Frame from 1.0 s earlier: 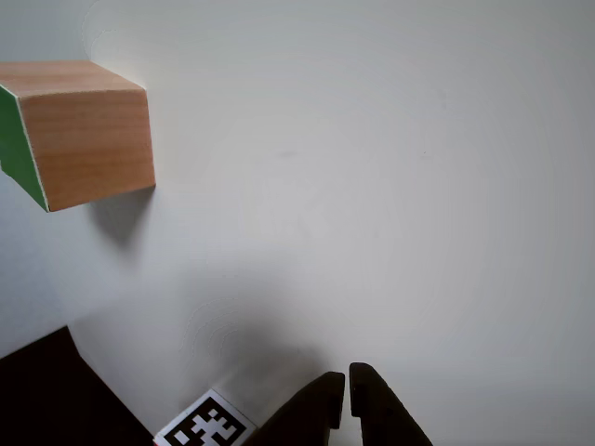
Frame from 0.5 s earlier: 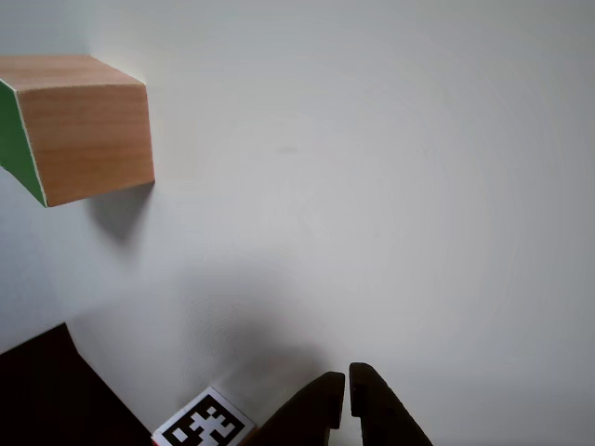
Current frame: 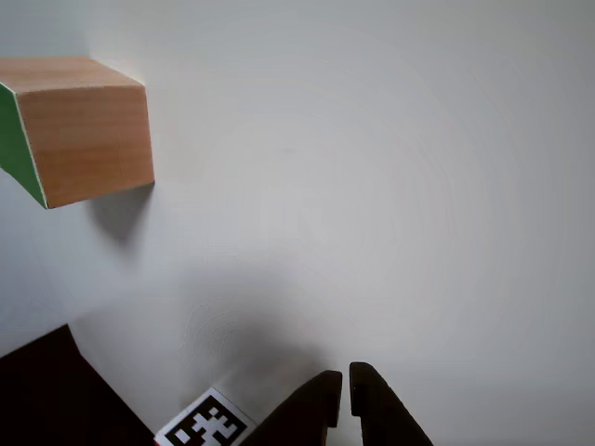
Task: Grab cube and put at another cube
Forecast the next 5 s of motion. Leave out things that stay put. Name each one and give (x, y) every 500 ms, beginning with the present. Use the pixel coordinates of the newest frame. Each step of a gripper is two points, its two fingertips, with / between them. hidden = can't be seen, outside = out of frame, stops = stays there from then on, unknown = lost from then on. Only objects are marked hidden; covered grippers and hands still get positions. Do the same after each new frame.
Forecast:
green-topped wooden cube: (66, 127) (238, 125) (248, 152) (206, 265) (237, 334) (237, 372) (251, 370) stops
black gripper: (335, 373)/(357, 364) (310, 368)/(357, 364) (124, 367)/(359, 360) (40, 389)/(359, 360) (40, 389)/(359, 360) (74, 379)/(361, 359) (116, 383)/(363, 360) stops

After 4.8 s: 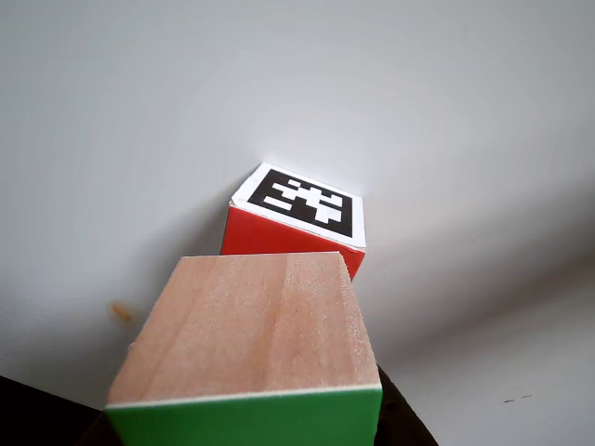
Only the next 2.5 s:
green-topped wooden cube: (251, 370) (246, 361) (271, 295) (301, 252) (326, 326) (330, 444)
black gripper: (118, 383)/(363, 360) (113, 387)/(361, 358) (86, 381)/(360, 357) (98, 373)/(359, 358) (213, 367)/(358, 361) (322, 369)/(357, 363)

